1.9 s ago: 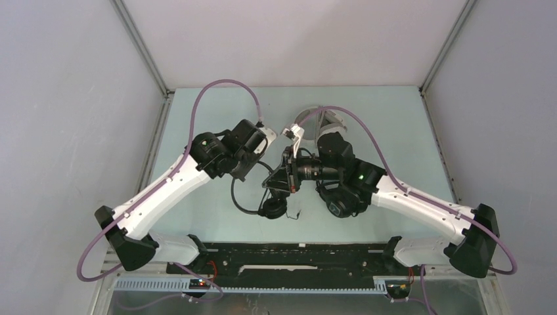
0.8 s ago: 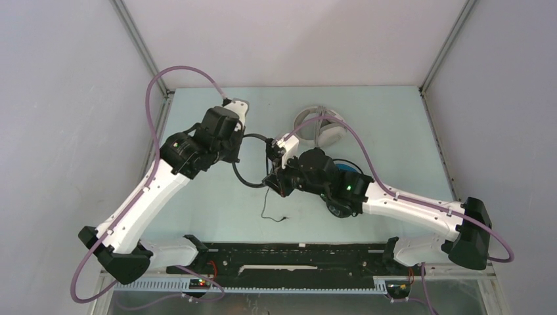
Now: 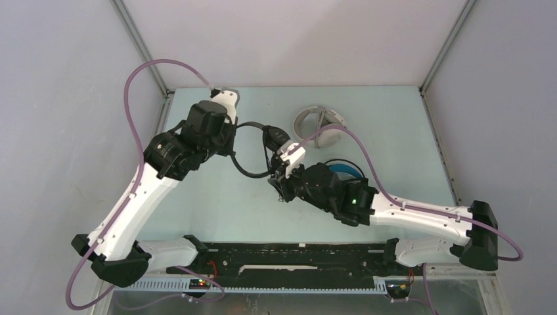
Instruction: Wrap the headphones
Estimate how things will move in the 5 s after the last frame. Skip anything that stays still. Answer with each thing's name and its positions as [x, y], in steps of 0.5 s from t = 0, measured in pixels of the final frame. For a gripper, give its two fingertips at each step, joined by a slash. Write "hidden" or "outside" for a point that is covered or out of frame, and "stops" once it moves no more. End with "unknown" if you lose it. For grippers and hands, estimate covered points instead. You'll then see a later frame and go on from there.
black wired headphones: [262, 151] [264, 148] [267, 146] [268, 144] [267, 145] [266, 146] [267, 149] [267, 159] [266, 166] [266, 174] [267, 184]
robot's left gripper: [232, 139]/[232, 139] [236, 137]/[236, 137] [237, 134]/[237, 134] [235, 134]/[235, 134] [235, 134]/[235, 134] [236, 135]/[236, 135] [239, 136]/[239, 136] [238, 142]/[238, 142] [235, 141]/[235, 141] [242, 153]/[242, 153] [250, 159]/[250, 159]
robot's right gripper: [269, 179]/[270, 178] [270, 178]/[275, 172] [268, 184]/[275, 175] [267, 182]/[275, 171] [263, 189]/[271, 175] [261, 190]/[266, 180] [269, 191]/[269, 191] [288, 171]/[288, 171] [303, 165]/[303, 165] [302, 157]/[302, 157] [295, 178]/[295, 178]

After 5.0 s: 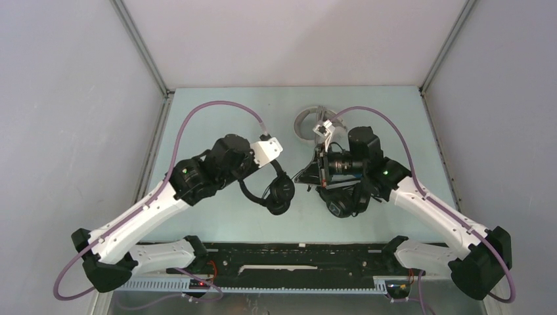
black wired headphones: [267, 184] [271, 177] [273, 176] [274, 172] [274, 169] [274, 164] [275, 159] [276, 154] stops
robot's left gripper: [251, 159]/[251, 159] [252, 147]/[252, 147] [254, 148]/[254, 148] [254, 148]/[254, 148] [254, 147]/[254, 147] [253, 145]/[253, 145] [254, 145]/[254, 145] [252, 138]/[252, 138] [250, 133]/[250, 133] stops
robot's right gripper: [295, 179]/[295, 179] [289, 171]/[289, 171] [280, 166]/[280, 166] [276, 167]/[277, 167] [273, 170]/[276, 170] [274, 171]/[275, 171] [273, 173]/[274, 173] [275, 172]/[278, 171] [278, 172]/[283, 168] [288, 166]/[292, 162] [290, 157]/[295, 155]

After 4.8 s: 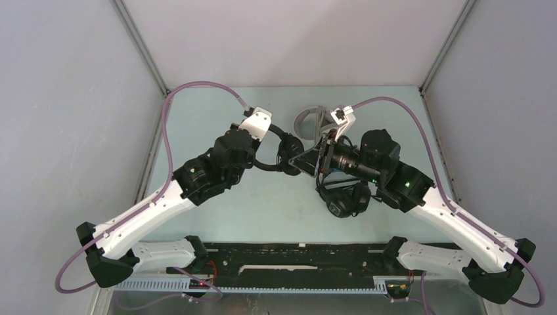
robot's left gripper: [248, 133]/[248, 133] [248, 133]/[248, 133] [248, 133]/[248, 133] [247, 134]/[247, 134] [247, 137]/[247, 137] [245, 139]/[245, 139] [245, 141]/[245, 141] [244, 140]/[244, 140] [246, 142]/[246, 142] [246, 145]/[246, 145] [247, 147]/[247, 147]
robot's right gripper: [290, 160]/[295, 157] [288, 150]/[293, 149] [283, 145]/[288, 145] [285, 143]/[285, 143] [278, 149]/[278, 149] [272, 158]/[272, 158] [272, 163]/[272, 163] [270, 162]/[271, 161] [271, 155]/[272, 154] stops

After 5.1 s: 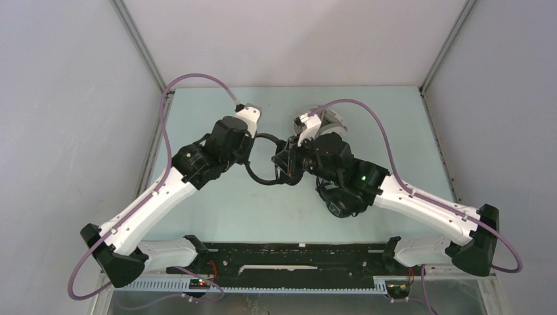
black wired headphones: [273, 159] [271, 159] [271, 159] [270, 163] [270, 167] stops
robot's left gripper: [247, 147]/[247, 147] [246, 147]/[246, 147] [247, 149]/[247, 149] [246, 160]/[246, 160] [247, 164]/[247, 164] [248, 163]/[249, 163] [248, 163]/[249, 164] [245, 164]/[251, 166] [241, 153]/[250, 154] [242, 146]/[250, 146] [249, 147]/[256, 148]
robot's right gripper: [273, 157]/[274, 157] [273, 158]/[275, 156] [284, 165]/[303, 153] [291, 167]/[312, 155] [292, 167]/[313, 156] [293, 168]/[315, 157] [293, 169]/[315, 157] [293, 168]/[314, 157] [289, 168]/[312, 157] [286, 165]/[309, 157] [287, 161]/[308, 153]

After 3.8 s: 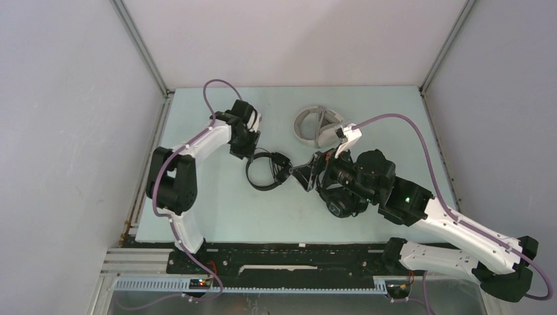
robot's left gripper: [244, 159]/[252, 161] [240, 146]/[249, 147] [248, 148]/[255, 149] [249, 146]/[256, 147] [252, 150]/[258, 150] [254, 151]/[254, 151] [258, 148]/[258, 148] [260, 152]/[260, 152] [266, 159]/[266, 159] [271, 165]/[271, 165] [270, 169]/[270, 169]
robot's right gripper: [291, 169]/[312, 158] [287, 165]/[310, 157] [286, 161]/[308, 153] [287, 161]/[309, 153] [290, 160]/[312, 151] [293, 162]/[315, 153] [294, 164]/[316, 155] [290, 167]/[312, 161] [284, 173]/[304, 168] [283, 176]/[302, 171] [280, 175]/[298, 171]

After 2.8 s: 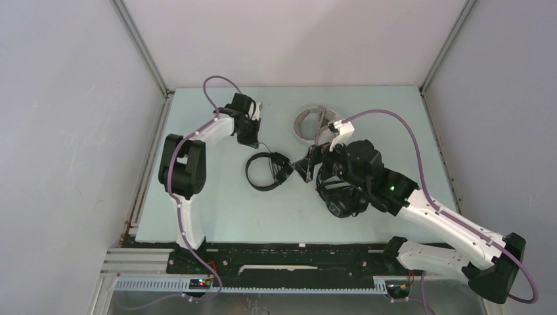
robot's left gripper: [258, 148]/[258, 148] [259, 153]/[259, 153] [262, 158]/[262, 158] [271, 163]/[271, 163] [271, 165]/[271, 165] [271, 171]/[271, 171] [270, 171]/[273, 171] [269, 170]/[272, 169] [268, 170]/[272, 169] [267, 169]/[272, 169] [260, 167]/[266, 167]
robot's right gripper: [294, 164]/[316, 155] [293, 166]/[314, 160] [286, 171]/[306, 165] [283, 175]/[302, 170] [281, 175]/[300, 171] [280, 177]/[297, 173] stops

